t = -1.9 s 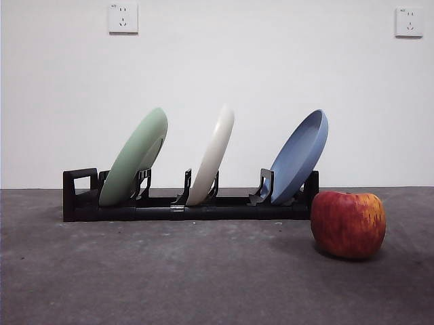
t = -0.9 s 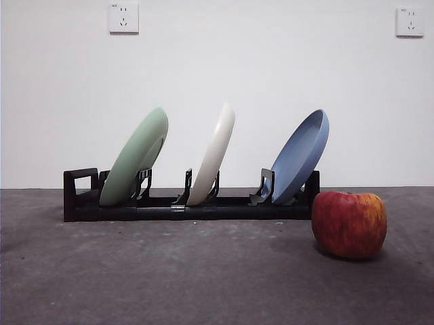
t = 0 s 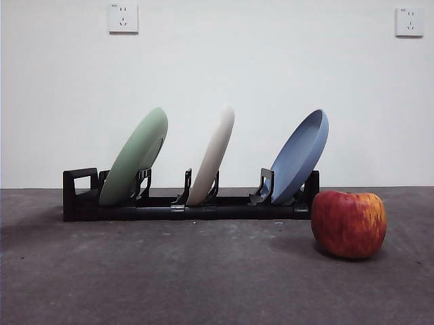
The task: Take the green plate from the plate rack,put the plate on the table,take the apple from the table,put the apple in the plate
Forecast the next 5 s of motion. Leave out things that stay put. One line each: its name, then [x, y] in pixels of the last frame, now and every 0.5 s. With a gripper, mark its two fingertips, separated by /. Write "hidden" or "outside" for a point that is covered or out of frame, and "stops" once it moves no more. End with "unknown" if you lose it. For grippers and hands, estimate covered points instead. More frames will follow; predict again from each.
green plate: [134, 157] [134, 157] [134, 157] [134, 157] [134, 157] [133, 156] [142, 111] [157, 39] hidden [80, 84] [153, 195]
left gripper: outside [100, 26]/[106, 20] [117, 52]/[155, 33] [132, 99]/[171, 91] [139, 112]/[172, 105] [151, 119]/[170, 114] [166, 76]/[171, 76] [174, 2]/[179, 3] outside outside [214, 180]/[220, 189]
right gripper: outside [334, 7]/[342, 16] [316, 6]/[363, 50] [316, 7]/[365, 52] [317, 9]/[367, 53] [319, 11]/[369, 55] [321, 14]/[372, 56] [322, 15]/[374, 57] [325, 17]/[378, 60] [326, 19]/[380, 61] [329, 20]/[384, 63]

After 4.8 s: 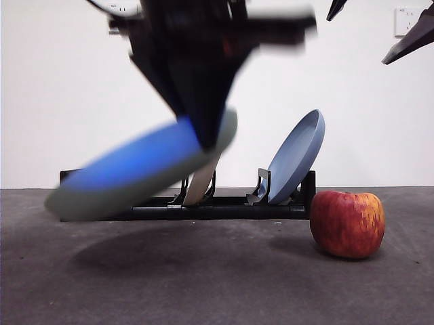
green plate: [142, 167] [168, 230] [176, 238] [178, 245] stops
red apple: [349, 225] [349, 225] [349, 225] [349, 225] [349, 225] [349, 225] [349, 225] [349, 225] [351, 224] [216, 112] [185, 183]
left gripper: [201, 141]/[207, 150] [233, 230]/[237, 240] [244, 244]/[252, 255] [252, 222]/[274, 235] [272, 113]/[304, 110] outside outside outside outside outside outside
right gripper: [328, 20]/[383, 63] [330, 20]/[385, 63] [330, 21]/[386, 64] [331, 22]/[388, 65] [332, 22]/[387, 65] outside [365, 87]/[433, 100] [308, 160]/[381, 175] [324, 219]/[387, 215] [190, 94]/[248, 120] [156, 177]/[217, 179]

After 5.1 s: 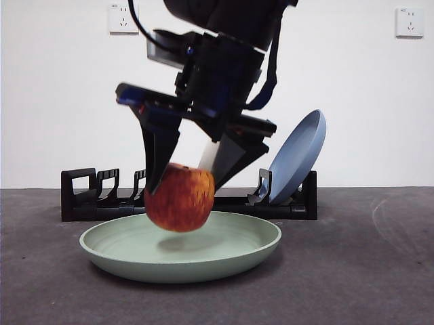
red apple: [179, 197] [180, 213] [179, 219] [177, 219] stops
right gripper: [149, 194]/[211, 192] [152, 211]/[212, 202] [151, 219]/[212, 205] [147, 220]/[215, 210] [141, 176]/[219, 180] [165, 63]/[235, 72] [197, 0]/[259, 3] outside outside outside outside

